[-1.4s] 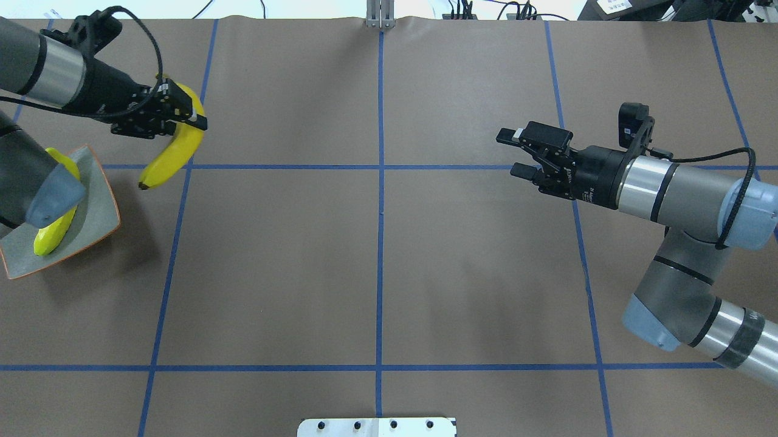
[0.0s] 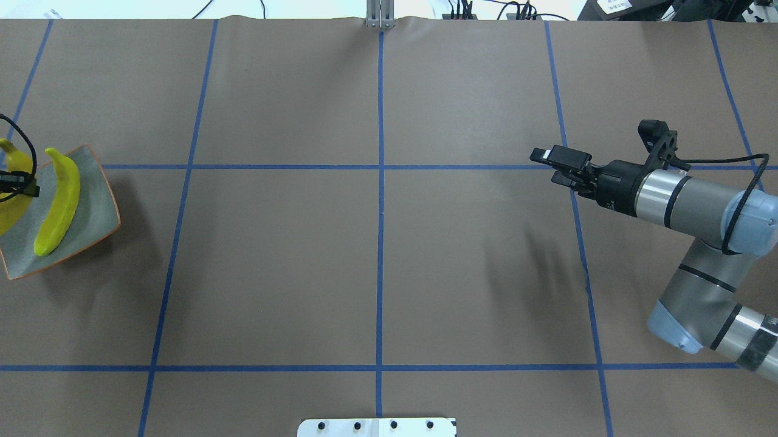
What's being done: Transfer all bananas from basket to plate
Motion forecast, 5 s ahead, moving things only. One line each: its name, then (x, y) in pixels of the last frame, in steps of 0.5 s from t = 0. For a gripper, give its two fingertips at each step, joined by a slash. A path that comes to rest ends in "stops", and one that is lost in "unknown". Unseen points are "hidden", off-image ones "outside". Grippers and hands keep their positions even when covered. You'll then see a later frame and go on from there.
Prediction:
golden yellow banana: (12, 194) (18, 192) (23, 192) (30, 191) (43, 204) stops
robot's left gripper: (18, 191)/(39, 192) (27, 187)/(48, 188) (33, 185)/(54, 186) (41, 182)/(61, 183) (30, 178)/(70, 181) (32, 174)/(78, 179) (30, 172)/(77, 178) (36, 168)/(84, 174) stops
robot's right gripper: (532, 155)/(552, 175) (532, 154)/(551, 175) (532, 152)/(552, 173) (533, 152)/(552, 173) (536, 148)/(555, 169) (570, 132)/(588, 155) (647, 115)/(663, 141) (750, 120)/(771, 140) outside outside outside

